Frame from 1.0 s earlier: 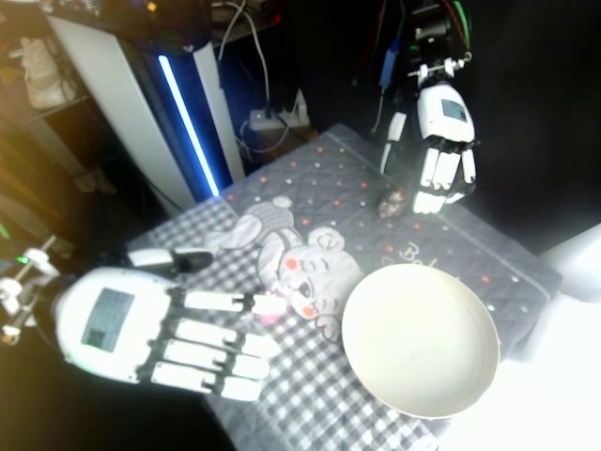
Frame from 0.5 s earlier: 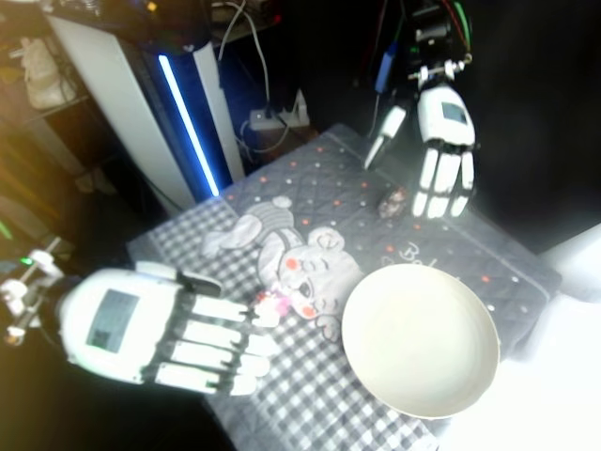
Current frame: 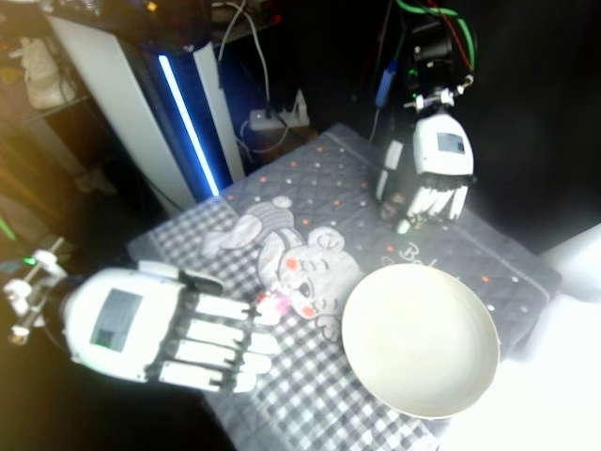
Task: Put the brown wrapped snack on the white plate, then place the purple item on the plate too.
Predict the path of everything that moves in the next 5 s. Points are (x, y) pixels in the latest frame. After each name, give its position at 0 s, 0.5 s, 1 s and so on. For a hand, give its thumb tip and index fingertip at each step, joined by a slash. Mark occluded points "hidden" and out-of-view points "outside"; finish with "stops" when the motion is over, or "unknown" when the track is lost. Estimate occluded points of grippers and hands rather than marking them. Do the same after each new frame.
brown wrapped snack: (394, 206) (407, 213) (412, 246) (415, 285) (419, 324) (419, 324) (419, 324) (419, 324) (419, 324) hidden (419, 324)
pink-purple wrapped item: (272, 306) (272, 306) (272, 306) (272, 306) (272, 306) (275, 309) (275, 311) hidden hidden hidden (382, 361)
left robot hand: (223, 287)/(280, 318) (226, 289)/(282, 318) (229, 286)/(288, 312) (233, 283)/(295, 306) (237, 279)/(302, 300) (245, 285)/(298, 305) (254, 299)/(289, 311) (323, 256)/(353, 276) (386, 262)/(464, 288) (360, 230)/(509, 254) (315, 188)/(484, 179)
right robot hand: (379, 200)/(401, 231) (393, 210)/(418, 233) (388, 211)/(424, 241) (378, 209)/(426, 252) (368, 207)/(428, 262) (364, 198)/(424, 250) (359, 198)/(417, 249) (364, 194)/(423, 242) (362, 193)/(418, 241) (367, 167)/(429, 203) (375, 131)/(449, 151)

